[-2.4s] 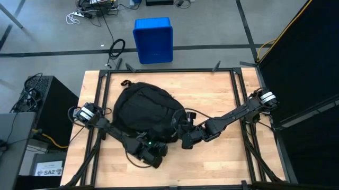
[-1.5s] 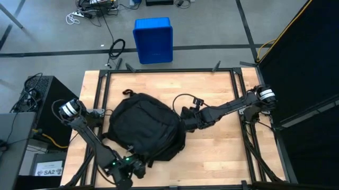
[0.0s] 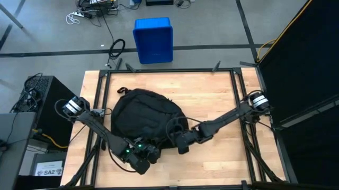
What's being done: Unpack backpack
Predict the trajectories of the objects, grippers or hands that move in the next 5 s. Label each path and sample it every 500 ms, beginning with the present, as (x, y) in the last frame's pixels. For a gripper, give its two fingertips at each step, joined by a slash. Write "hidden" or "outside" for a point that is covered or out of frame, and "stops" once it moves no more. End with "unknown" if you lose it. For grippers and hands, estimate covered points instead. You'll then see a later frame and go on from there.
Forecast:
black backpack: (148, 119) (152, 120) (156, 120) (159, 120) (162, 121) (164, 120) (165, 120) (166, 119) (166, 118) (165, 118) (164, 116)
clear plastic zip pouch: hidden (162, 120) (163, 119) (166, 119) (169, 121) (171, 121) (172, 123) (173, 125) (174, 126) (173, 125) (173, 122)
robot's left gripper: (165, 138)/(165, 138) (158, 123)/(158, 123) (141, 99)/(141, 99) (138, 96)/(138, 96) (140, 105)/(140, 105) (142, 94)/(145, 99) (142, 85)/(147, 93) (155, 95)/(159, 106) (166, 116)/(166, 129) (178, 142)/(177, 153) (176, 111)/(178, 119)
robot's right gripper: (171, 136)/(171, 131) (184, 132)/(184, 132) (197, 136)/(197, 136) (204, 140)/(204, 140) (204, 140)/(204, 140) (205, 141)/(205, 141) (205, 142)/(205, 142) (204, 143)/(204, 143) (201, 143)/(201, 143) (199, 141)/(199, 141) (197, 143)/(197, 143)

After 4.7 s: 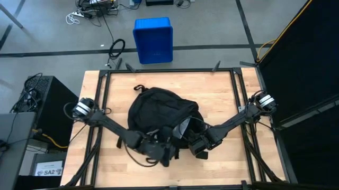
clear plastic zip pouch: (173, 125) (174, 120) (171, 121) (167, 123) (164, 125) stops
robot's left gripper: (182, 138)/(181, 148) (169, 100)/(172, 107) (160, 97)/(163, 102) (155, 105)/(156, 107) (156, 107)/(157, 109) stops
robot's right gripper: (198, 142)/(198, 142) (197, 146)/(197, 146) (201, 153)/(201, 153) (198, 151)/(198, 150) (192, 154)/(192, 153) (182, 143)/(182, 142) (179, 153)/(179, 152) (179, 154)/(179, 153) (181, 136)/(179, 131) (183, 130)/(180, 122) (179, 123)/(177, 118)

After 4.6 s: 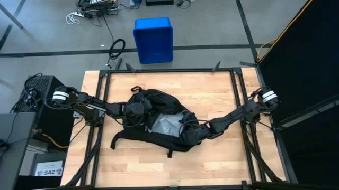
robot's right gripper: (182, 128)/(178, 121) (177, 122)/(177, 119) (169, 120)/(169, 120) (168, 121)/(168, 121) (183, 131)/(182, 127) (173, 129)/(171, 118) (174, 134)/(172, 124) (165, 128)/(162, 119) (160, 128)/(158, 121) (161, 119)/(161, 119) (163, 118)/(163, 118)

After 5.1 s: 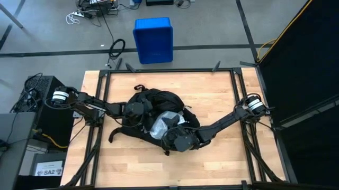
clear plastic zip pouch: (166, 125) (171, 108) (176, 95) (187, 95) (200, 97) (204, 89) (206, 95) (209, 107) (212, 117) (206, 127) (207, 133)
robot's right gripper: (162, 117)/(162, 117) (162, 102)/(162, 102) (186, 71)/(186, 71) (208, 90)/(208, 90) (218, 91)/(218, 91) (215, 71)/(215, 71) (208, 109)/(208, 109) (207, 128)/(207, 126) (206, 141)/(206, 133) (195, 150)/(192, 138) (194, 139)/(193, 128)

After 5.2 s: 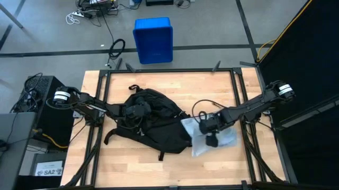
black backpack: (155, 121) (155, 121) (156, 121) (156, 121) (156, 118) (156, 117) (156, 116) (156, 112) (156, 115) stops
clear plastic zip pouch: (210, 132) (217, 129) stops
robot's left gripper: (154, 111)/(155, 114) (154, 111)/(155, 113) (156, 110)/(157, 113) (157, 108)/(157, 111) (153, 98)/(155, 101) (153, 102)/(155, 105) (157, 102)/(158, 105) stops
robot's right gripper: (208, 138)/(209, 129) (201, 128)/(201, 122) (170, 126)/(169, 121) (173, 136)/(172, 134) (173, 135)/(173, 134) (169, 126)/(169, 125) (171, 122)/(172, 116) (173, 119)/(175, 115) (171, 117)/(171, 117) (166, 118)/(166, 118) (162, 119)/(162, 119)

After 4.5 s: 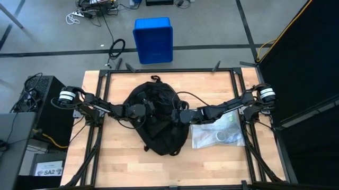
black cable: hidden hidden (176, 96) (195, 85) (195, 85) (189, 89) (188, 90) (193, 90) (196, 89) (201, 89) (201, 90)
robot's right gripper: (166, 118)/(166, 118) (162, 119)/(162, 119) (185, 99)/(185, 99) (203, 87)/(203, 87) (192, 89)/(192, 89) (177, 97)/(177, 97) (196, 96)/(196, 96) (197, 95)/(199, 92) (202, 82)/(209, 78) (173, 106)/(174, 100) (170, 131)/(170, 127)

